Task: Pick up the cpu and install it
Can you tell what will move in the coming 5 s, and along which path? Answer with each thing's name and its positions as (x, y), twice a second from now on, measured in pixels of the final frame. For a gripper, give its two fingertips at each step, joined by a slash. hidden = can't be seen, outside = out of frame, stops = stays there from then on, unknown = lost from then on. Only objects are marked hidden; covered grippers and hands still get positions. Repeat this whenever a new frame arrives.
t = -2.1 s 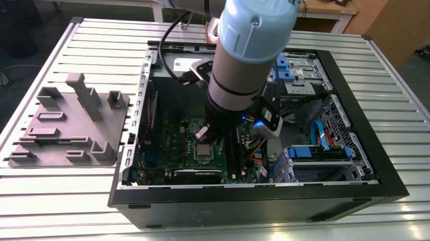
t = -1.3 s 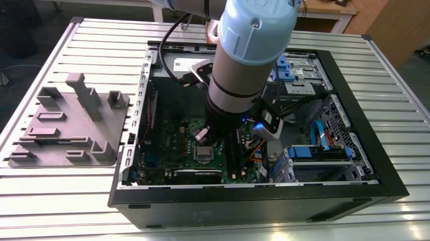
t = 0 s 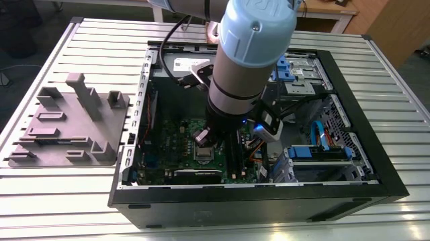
gripper: (220, 147)/(220, 147) (220, 148)/(220, 148) (220, 149)/(220, 150) (220, 151)/(220, 151) (220, 154)/(220, 154) (220, 156)/(220, 156) (220, 158)/(220, 158) (219, 160)/(219, 160) stops

